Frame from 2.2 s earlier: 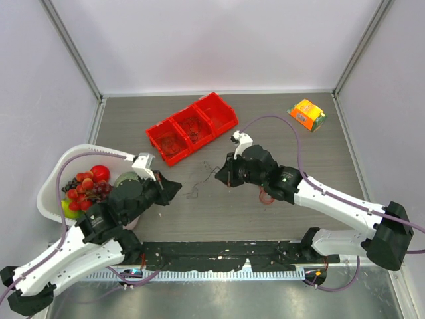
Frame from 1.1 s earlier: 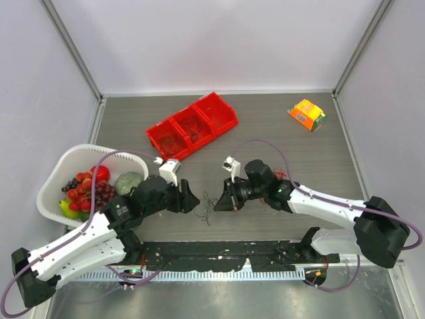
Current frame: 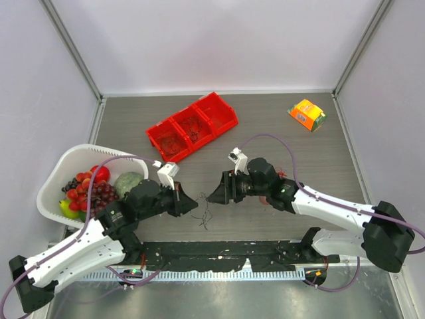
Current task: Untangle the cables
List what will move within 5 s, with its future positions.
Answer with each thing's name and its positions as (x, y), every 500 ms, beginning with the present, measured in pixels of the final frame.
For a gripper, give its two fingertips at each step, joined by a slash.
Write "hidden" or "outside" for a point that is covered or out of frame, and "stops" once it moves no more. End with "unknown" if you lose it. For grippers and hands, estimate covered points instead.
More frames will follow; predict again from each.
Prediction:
thin black cable: (203, 210) (201, 207) (192, 204) (181, 200) (186, 198) (185, 197) (189, 177) (195, 133) (192, 126) stops
robot's left gripper: (197, 203)/(197, 203) (195, 200)/(195, 201) (176, 194)/(176, 194) (174, 193)/(175, 193) (177, 194)/(177, 194) (178, 194)/(179, 194) (159, 189)/(176, 189) (133, 189)/(150, 188) (129, 191)/(146, 190) (129, 190)/(147, 190) (132, 190)/(151, 189)
robot's right gripper: (209, 200)/(217, 197) (197, 205)/(207, 202) (235, 196)/(246, 196) (207, 210)/(218, 203) (181, 217)/(189, 207) (186, 207)/(187, 207) (191, 184)/(191, 184) (194, 123)/(194, 123) (186, 124)/(186, 124) (191, 130)/(193, 130) (214, 130)/(227, 131)

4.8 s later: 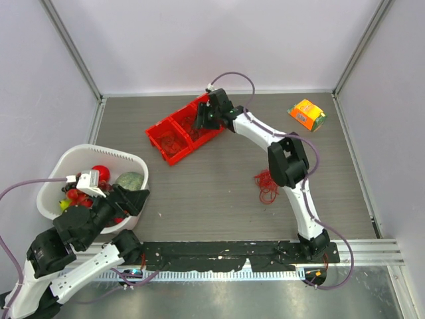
thick red cable: (268, 186) (268, 186) (268, 186) (271, 186) (288, 157) (259, 198) (254, 205) (256, 205) (244, 190) (226, 188) (216, 191)
tangled thin red cable: (269, 181) (269, 181) (269, 181) (270, 183) (290, 153) (256, 195) (252, 202) (254, 202) (241, 192) (224, 190) (215, 193)
robot's left gripper: (130, 190)/(148, 190) (137, 189)/(156, 189) (166, 191)/(186, 193) (167, 190)/(185, 191) (169, 190)/(188, 192) (188, 197)/(204, 198) (215, 197)/(229, 197) (237, 194)/(246, 195) (237, 184)/(237, 184) (216, 179)/(216, 179) (210, 185)/(210, 185)
robot's right gripper: (194, 127)/(204, 127) (262, 155)/(276, 158) (275, 171)/(284, 174) (276, 178)/(277, 178) (299, 144)/(299, 144) (251, 196)/(252, 197) (247, 187)/(248, 187) (259, 194)/(267, 197) (268, 198)/(268, 198) (250, 187)/(259, 189) (220, 187)/(230, 182)

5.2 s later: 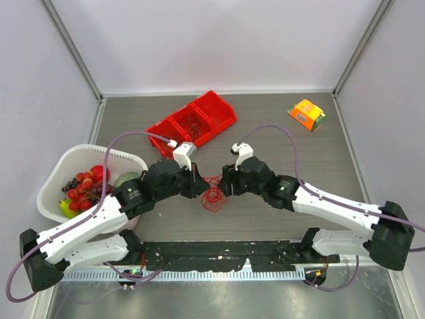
thick red cable: (213, 193) (213, 185) (205, 192) (198, 189) (180, 167) (199, 149) (195, 141) (167, 114) (147, 95) (189, 136) (211, 164)
tangled thin red cable: (213, 194) (226, 178) (212, 192) (196, 186) (224, 193) (205, 209) (200, 230) (220, 205) (239, 183) (240, 181) (250, 182)
robot's left gripper: (209, 185)/(209, 185) (192, 183)/(192, 183) (192, 183)/(192, 183) (190, 176)/(190, 176) (142, 149)/(142, 149) (169, 113)/(169, 113) (176, 100)/(176, 100) (159, 80)/(159, 80) (78, 60)/(78, 60) (209, 90)/(209, 90) (187, 131)/(187, 131)
robot's right gripper: (219, 185)/(231, 180) (240, 174)/(256, 174) (209, 188)/(222, 179) (201, 185)/(213, 181) (236, 182)/(250, 182) (237, 182)/(254, 180) (196, 215)/(204, 198) (202, 176)/(217, 172) (248, 159)/(263, 162) (253, 153)/(269, 156) (231, 178)/(236, 179)

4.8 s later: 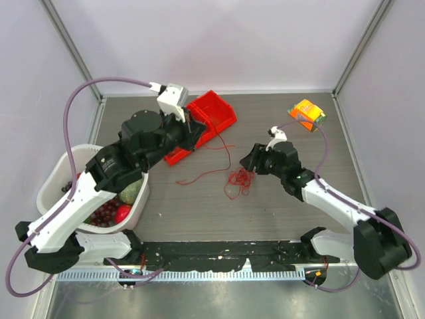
thick red cable: (214, 156) (208, 172) (209, 184) (208, 192) (209, 194) (205, 198) (206, 191) (216, 162) (223, 149) (230, 138) (232, 138)
tangled thin red cable: (240, 181) (261, 183) (279, 185) (284, 185) stops
robot's left gripper: (204, 125)/(204, 125) (189, 142)/(190, 142) (199, 166)/(199, 166) (192, 187)/(192, 187) (192, 188)/(192, 188) (191, 190)/(191, 190) (177, 188)/(192, 183) (144, 184)/(158, 182) (133, 197)/(149, 196) (133, 198)/(151, 197) (136, 198)/(154, 198)
robot's right gripper: (241, 162)/(252, 163) (244, 171)/(250, 174) (271, 163)/(284, 167) (214, 193)/(226, 190) (201, 181)/(213, 173) (200, 186)/(204, 181) (208, 178)/(208, 177) (235, 129)/(235, 129) (238, 89)/(238, 89) (248, 127)/(249, 127) (246, 137)/(251, 138)

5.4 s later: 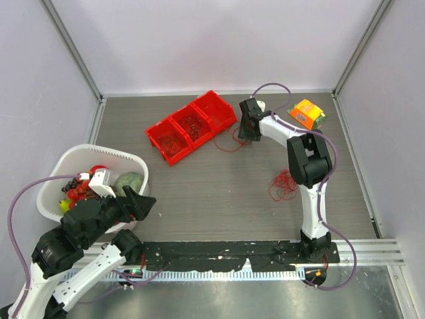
thick red cable: (232, 138) (232, 138) (232, 141) (235, 147) (236, 149) (235, 151) (232, 149) (234, 146) (245, 139) (247, 141) (241, 147)
robot's right gripper: (243, 138)/(252, 139) (243, 135)/(254, 134) (246, 130)/(246, 130) (260, 141)/(260, 141) (253, 141)/(254, 141) (252, 145)/(257, 144) (248, 143)/(250, 142) (252, 142)/(252, 142) (264, 120)/(264, 120) (261, 116)/(261, 116) (250, 145)/(251, 145)

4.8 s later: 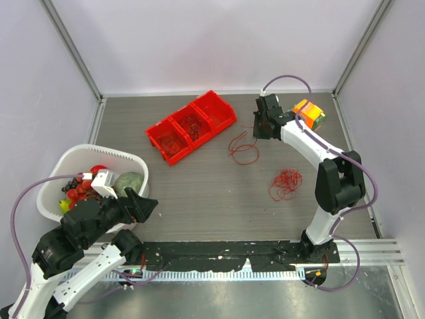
thick red cable: (244, 147) (238, 148) (236, 148) (237, 149) (242, 155) (245, 157) (239, 132) (225, 95) (212, 88) (215, 105) (212, 108)
robot's right gripper: (256, 136)/(257, 136) (246, 148)/(251, 148) (239, 143)/(257, 146) (232, 143)/(250, 143) (240, 152)/(259, 151) (250, 155)/(250, 155) (250, 119)/(250, 119) (235, 81)/(235, 81) (222, 86)/(222, 86) (226, 113)/(226, 113) (214, 111)/(214, 111)

